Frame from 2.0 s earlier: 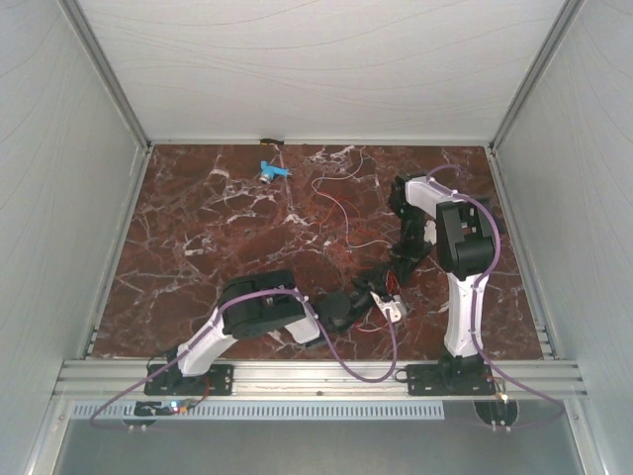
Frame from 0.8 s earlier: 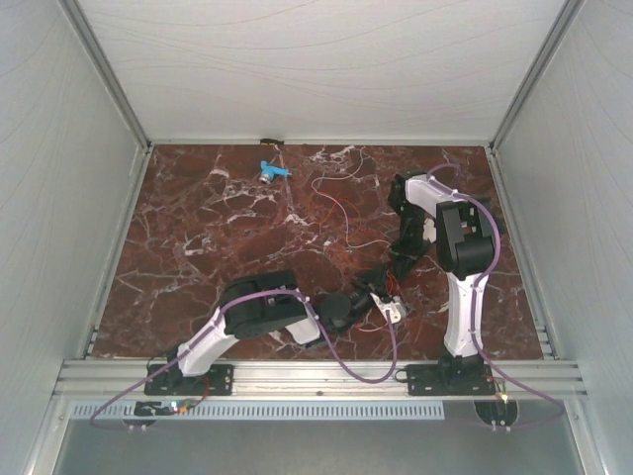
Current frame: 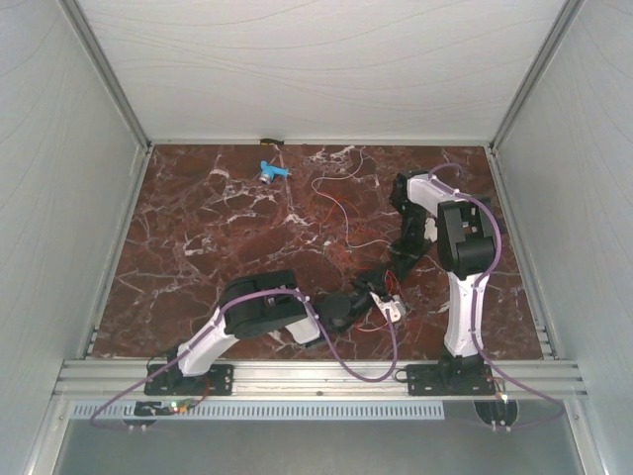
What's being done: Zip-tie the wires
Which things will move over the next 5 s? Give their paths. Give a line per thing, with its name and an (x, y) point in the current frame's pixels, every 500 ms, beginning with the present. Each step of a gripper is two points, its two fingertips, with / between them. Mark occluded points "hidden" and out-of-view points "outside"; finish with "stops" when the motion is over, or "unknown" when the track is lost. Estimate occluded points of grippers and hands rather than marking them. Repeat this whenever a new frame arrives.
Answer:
bundle of red and white wires: (356, 242) (356, 242) (356, 242) (356, 242) (356, 242) (355, 241) (349, 241) (343, 245) stops
black zip tie: (390, 265) (390, 264) (391, 264) (390, 264) (390, 264) (387, 262) (371, 259) (353, 258) stops
robot's left gripper: (385, 265)/(386, 265) (388, 263)/(388, 264) (386, 263)/(386, 264) (386, 263)/(386, 264) (384, 262)/(384, 262) (383, 259)/(383, 260) (366, 255)/(366, 255) (348, 255)/(349, 255) stops
robot's right gripper: (401, 283)/(402, 283) (401, 283)/(402, 283) (401, 283)/(402, 283) (401, 283)/(402, 283) (401, 283)/(402, 283) (397, 281)/(399, 281) (380, 274)/(382, 275) (361, 274)/(363, 275) stops

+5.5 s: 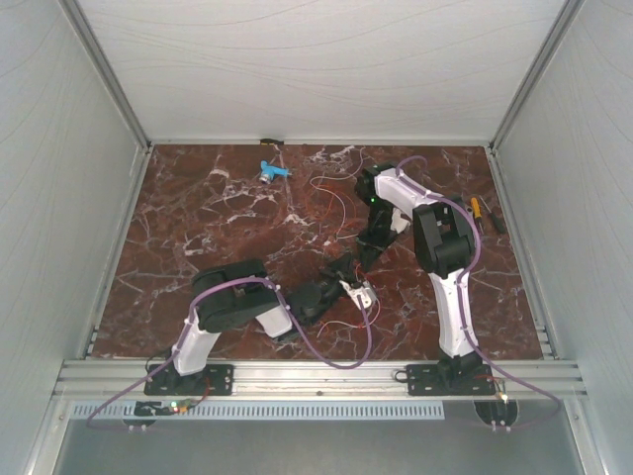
robot's left gripper: (352, 253)/(352, 254) (353, 258)/(353, 258) (354, 262)/(355, 262) (356, 260)/(356, 260) (357, 257)/(357, 258) (355, 258)/(355, 259) (357, 261)/(357, 262) (356, 269)/(356, 270) (358, 270)/(358, 270) (359, 270)/(357, 275) (355, 266)/(353, 284)
robot's right gripper: (365, 273)/(366, 273) (365, 274)/(366, 274) (365, 274)/(367, 275) (368, 278)/(369, 279) (370, 282)/(371, 283) stops

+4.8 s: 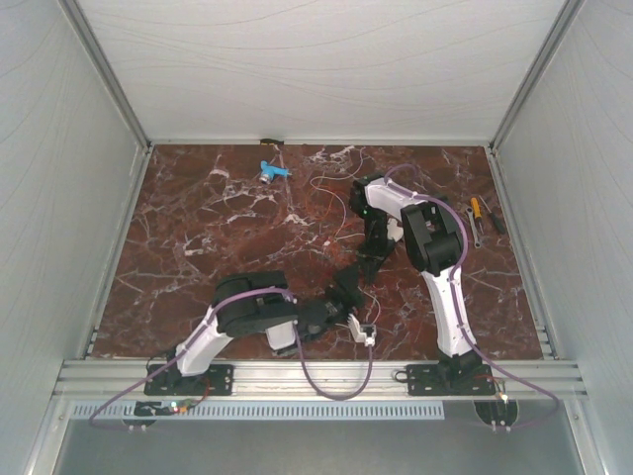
robot's left gripper: (358, 265)/(355, 280) (346, 264)/(352, 288) (328, 258)/(348, 287) (335, 274)/(350, 286) (342, 275)/(355, 283) (347, 273)/(359, 282) (355, 274)/(360, 277) (361, 275)/(361, 275) (359, 275)/(360, 276) stops
robot's right gripper: (370, 284)/(371, 285) (371, 283)/(373, 284) (370, 280)/(371, 280) (366, 284)/(367, 285) (370, 284)/(371, 285) (368, 285)/(370, 286) (367, 286)/(369, 286) (367, 286)/(369, 286) (370, 272)/(374, 274) (377, 254)/(387, 256) (382, 238)/(409, 238)

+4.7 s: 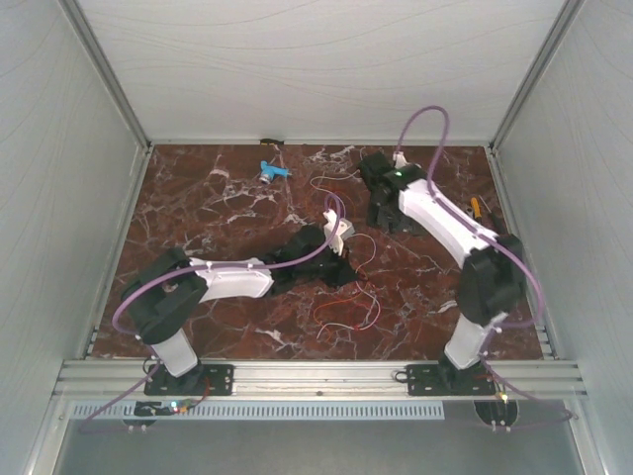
black zip tie: (354, 277) (353, 277) (354, 273) (352, 271) (350, 266) (350, 265) (349, 264) stops
robot's left gripper: (357, 276)/(357, 276) (355, 278)/(355, 278) (354, 268)/(355, 269) (348, 266)/(349, 266) (347, 262)/(348, 262) (348, 262)/(349, 262) (348, 262)/(349, 262) (348, 261)/(348, 261) (347, 260)/(348, 260) (344, 259)/(344, 259) (334, 256)/(335, 256)
robot's right gripper: (381, 228)/(414, 234) (386, 211)/(426, 217) (352, 287)/(374, 258) (350, 276)/(358, 257) (347, 272)/(350, 264) (347, 268)/(349, 260) (345, 267)/(347, 262) (345, 265)/(346, 263) (349, 265)/(349, 263) stops

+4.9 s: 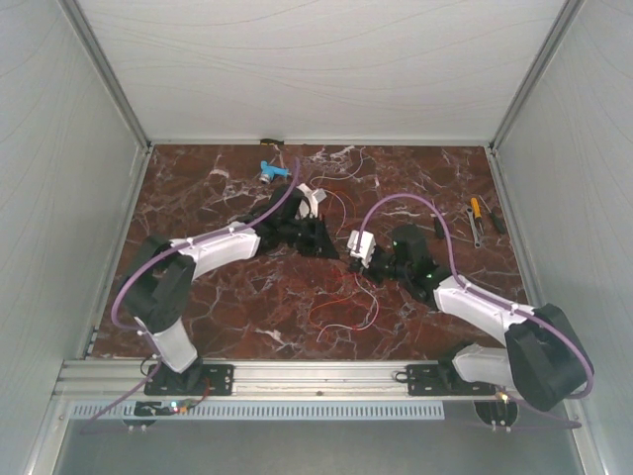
bundle of red and white wires: (344, 245) (344, 245) (343, 246) (343, 246) (337, 247) (327, 246) (311, 242) (304, 239) (307, 238) (309, 238) (312, 237)
black zip tie: (345, 263) (342, 264) (339, 264) (338, 266) (328, 262) (312, 256) (292, 249) (283, 245) (287, 243) stops
robot's left gripper: (337, 255)/(338, 255) (330, 256)/(333, 255) (328, 252)/(342, 250) (339, 267)/(347, 266) (340, 261)/(341, 261) (311, 255)/(312, 254) (286, 244)/(287, 244) (280, 243)/(281, 243) (276, 241)/(276, 241) (268, 234)/(269, 234) (263, 231)/(264, 231)
robot's right gripper: (350, 267)/(350, 265) (349, 270)/(350, 268) (349, 275)/(350, 273) (348, 272)/(349, 270) (344, 266)/(344, 264) (316, 260)/(316, 258) (289, 249)/(289, 247) (291, 251)/(291, 249) (301, 253)/(302, 251) (311, 249)/(312, 247) (314, 253)/(316, 245)

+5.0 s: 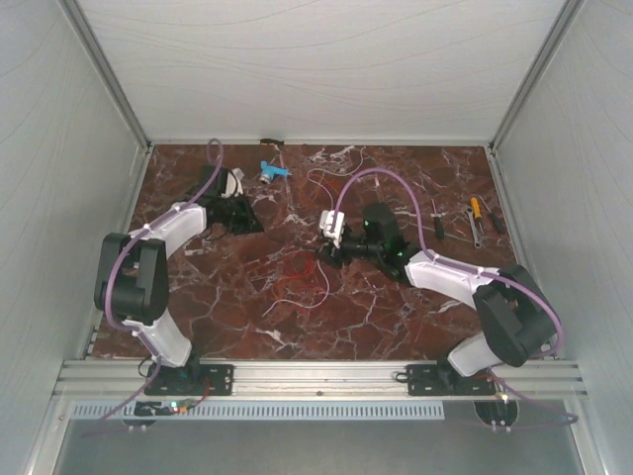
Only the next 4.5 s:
bundle of red and white wires: (313, 237) (302, 239) (287, 217) (264, 189) (260, 191) stops
black zip tie: (291, 242) (281, 223) (250, 187) (207, 158) (199, 211) (195, 244) (195, 244) hidden hidden hidden
robot's left gripper: (262, 229)/(263, 229) (263, 199)/(264, 199) (239, 148)/(239, 148) (185, 114)/(186, 114) (188, 193)/(219, 182) (146, 149)/(187, 144) (190, 261)/(222, 257) (192, 239)/(222, 235) (199, 226)/(230, 226) (199, 226)/(230, 226)
robot's right gripper: (313, 256)/(317, 241) (297, 208)/(314, 169) (321, 192)/(348, 153) (339, 174)/(375, 142) (385, 202)/(418, 200) (411, 172)/(454, 162) (410, 250)/(446, 245) (420, 245)/(456, 244) (408, 225)/(439, 222) (408, 229)/(439, 227)

